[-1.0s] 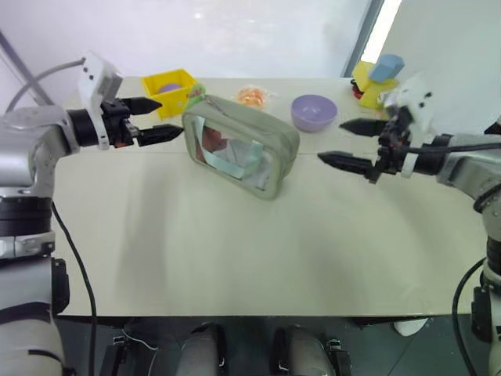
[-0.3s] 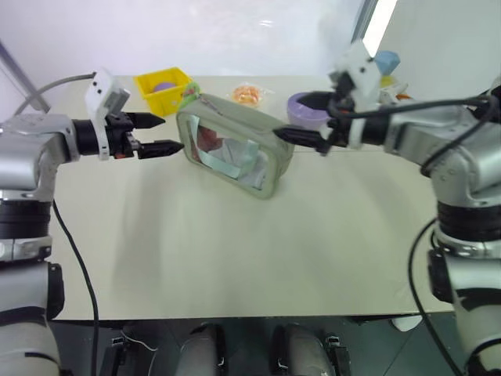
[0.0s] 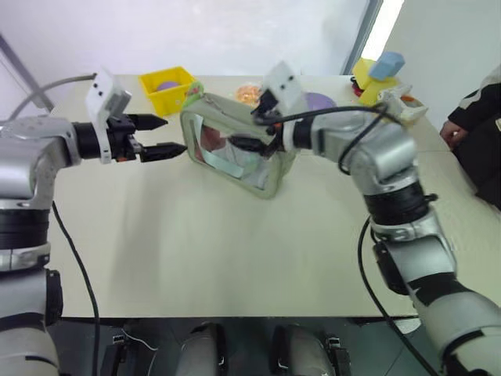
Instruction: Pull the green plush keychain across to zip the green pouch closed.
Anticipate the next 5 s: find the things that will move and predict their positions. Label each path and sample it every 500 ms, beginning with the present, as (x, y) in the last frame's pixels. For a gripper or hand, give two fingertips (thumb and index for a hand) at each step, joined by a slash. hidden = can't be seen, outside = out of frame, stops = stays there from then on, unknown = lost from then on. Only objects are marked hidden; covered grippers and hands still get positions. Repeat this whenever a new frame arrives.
green pouch with clear window: (238, 145) (233, 146) (239, 160) (219, 164) (218, 168) (217, 169) (217, 172) (218, 172) (218, 169) stops
green plush keychain: (194, 94) (189, 96) (175, 135) (157, 135) (153, 140) (150, 142) (153, 142) (157, 138) (186, 133) (209, 132) (217, 131)
left gripper: (168, 122)/(187, 148) (166, 125)/(187, 150) (151, 122)/(175, 147) (153, 123)/(176, 148) (150, 123)/(173, 147) (123, 123)/(147, 146) (137, 128)/(159, 148) (148, 130)/(156, 141) (180, 124)/(186, 134) (189, 123)/(199, 140) (159, 151)/(168, 174)
right gripper: (250, 113)/(227, 139) (236, 130)/(235, 139) (260, 140)/(257, 148) (240, 151)/(236, 159) (248, 144)/(247, 174) (276, 154)/(269, 183) (271, 168)/(266, 178) (270, 171)/(265, 180) (271, 162)/(267, 172) (272, 157)/(268, 167) (271, 156)/(267, 165)
human hand: (449, 144)/(452, 151) (448, 144)/(451, 151) (456, 152)/(456, 159) (451, 145)/(452, 153) (448, 142)/(451, 149) (453, 150)/(456, 157) (458, 152)/(457, 160) (452, 146)/(455, 153) (451, 146)/(454, 154) (454, 149)/(456, 157) (457, 152)/(458, 159)

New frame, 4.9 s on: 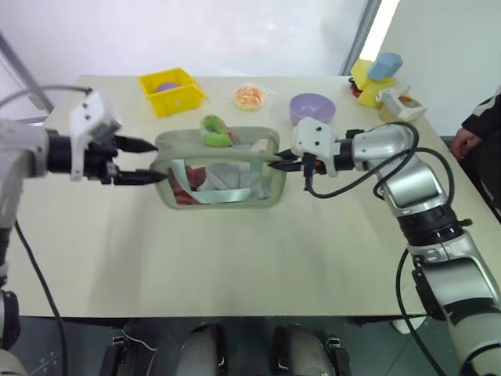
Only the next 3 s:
left gripper: (158, 149)/(168, 176) (163, 160)/(169, 167) (163, 161)/(169, 168) (164, 161)/(170, 168) (166, 162)/(172, 169) (168, 162)/(174, 169) (171, 163)/(177, 169)
right gripper: (272, 156)/(268, 165) (269, 157)/(265, 165) (245, 142)/(242, 157) (221, 128)/(218, 150) (236, 145)/(234, 163) (258, 164)/(256, 176) (280, 182)/(278, 189)

